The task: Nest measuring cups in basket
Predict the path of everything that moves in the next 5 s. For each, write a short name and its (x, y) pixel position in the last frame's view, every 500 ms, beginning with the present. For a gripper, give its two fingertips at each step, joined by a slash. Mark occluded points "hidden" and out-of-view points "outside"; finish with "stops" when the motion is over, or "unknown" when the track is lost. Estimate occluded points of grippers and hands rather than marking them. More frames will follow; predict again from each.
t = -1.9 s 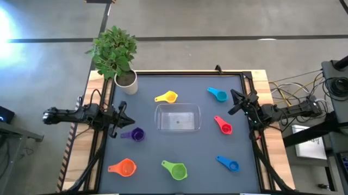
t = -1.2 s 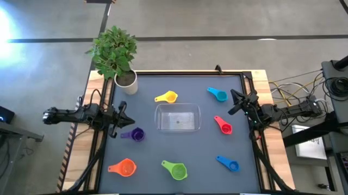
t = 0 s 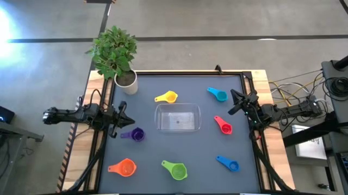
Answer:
robot's left gripper: (135, 122)/(135, 122) (135, 122)/(135, 122) (135, 122)/(135, 122) (135, 122)/(135, 122) (135, 122)/(135, 122) (133, 118)/(133, 118) (143, 130)/(143, 130) (153, 150)/(152, 151) (164, 155)/(160, 165) (168, 159)/(164, 169) (172, 161)/(167, 171)

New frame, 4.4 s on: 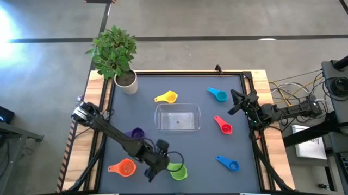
green measuring cup: (176, 170) (176, 170) (176, 170) (176, 170) (177, 169) (170, 164) (152, 159) (127, 159) (123, 163) stops
robot's left gripper: (167, 158)/(163, 168) (171, 161)/(167, 171) (172, 161)/(167, 171) (172, 163)/(169, 170) (172, 163)/(170, 167) (163, 158)/(161, 163) (144, 156)/(143, 162) (119, 158)/(118, 163) (116, 162)/(115, 167) (115, 162)/(116, 171) (116, 160)/(118, 173)

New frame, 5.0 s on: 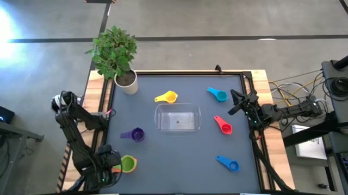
green measuring cup: (125, 164) (125, 164) (126, 163) (127, 162) (129, 161) (132, 157) stops
orange measuring cup: (125, 165) (125, 165) (126, 164) (127, 163) (129, 162) (132, 158) stops
robot's left gripper: (116, 160)/(118, 173) (116, 159)/(119, 172) (117, 159)/(119, 172) (118, 158)/(120, 171) (119, 158)/(121, 167) (124, 156)/(125, 161) (125, 156)/(125, 164) (124, 145)/(124, 156) (125, 132)/(127, 142) (126, 129)/(128, 141) (129, 131)/(129, 141)

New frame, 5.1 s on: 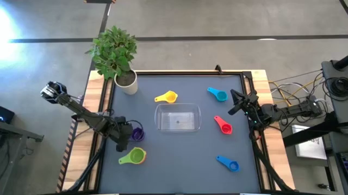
purple measuring cup: (134, 135) (135, 134) (133, 144) (133, 153) (134, 158) stops
robot's left gripper: (129, 132)/(129, 141) (129, 135)/(130, 139) (126, 145)/(127, 149) (125, 155)/(126, 160) (126, 156)/(128, 165) (140, 147)/(139, 157) (146, 128)/(144, 138) (145, 123)/(144, 132) (145, 121)/(145, 130) (148, 106)/(149, 115) (149, 101)/(151, 110)
robot's right gripper: (230, 91)/(230, 91) (230, 91)/(230, 91) (230, 91)/(230, 91) (230, 91)/(230, 91) (230, 91)/(230, 91) (230, 91)/(230, 91) (230, 91)/(230, 91) (230, 91)/(230, 91) (230, 91)/(230, 91) (231, 90)/(231, 90) (222, 86)/(222, 86)

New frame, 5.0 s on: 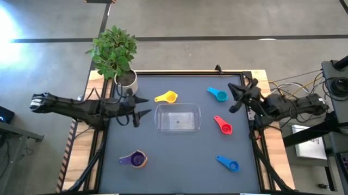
yellow measuring cup: (167, 97) (167, 97) (167, 97) (167, 97) (168, 96) (167, 94) (163, 93) (164, 107) (163, 110) (161, 113) (161, 114)
robot's left gripper: (149, 101)/(151, 110) (148, 107)/(149, 116) (142, 109)/(143, 118) (141, 109)/(142, 117) (141, 110)/(142, 118) (141, 109)/(142, 117) (142, 108)/(143, 117) (148, 111)/(149, 120) (153, 109)/(155, 118) (156, 111)/(158, 120) (156, 113)/(157, 118)
robot's right gripper: (222, 86)/(222, 86) (190, 79)/(192, 76) (176, 77)/(177, 74) (171, 88)/(172, 85) (173, 93)/(173, 90) (173, 86)/(173, 86) (168, 87)/(168, 87) (169, 100)/(169, 100) (167, 103)/(167, 103) (166, 107)/(166, 107) (166, 108)/(166, 108)

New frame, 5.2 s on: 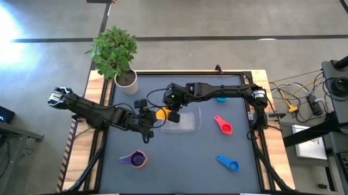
yellow measuring cup: (161, 114) (163, 121) (179, 123) (170, 120) (170, 120) (170, 121) (170, 121) (171, 121) (170, 120) (169, 119) (167, 116)
robot's left gripper: (156, 113)/(157, 118) (154, 114)/(155, 119) (147, 120)/(147, 120) (148, 122)/(148, 123) (147, 122)/(148, 126) stops
robot's right gripper: (166, 108)/(166, 108) (166, 109)/(166, 106) (172, 106)/(172, 99) (179, 115)/(179, 109) (177, 117)/(176, 111) (176, 118)/(174, 113) (177, 119)/(174, 113) (176, 120)/(172, 114) (176, 121)/(171, 116) (175, 119)/(171, 114) (171, 112)/(171, 112)

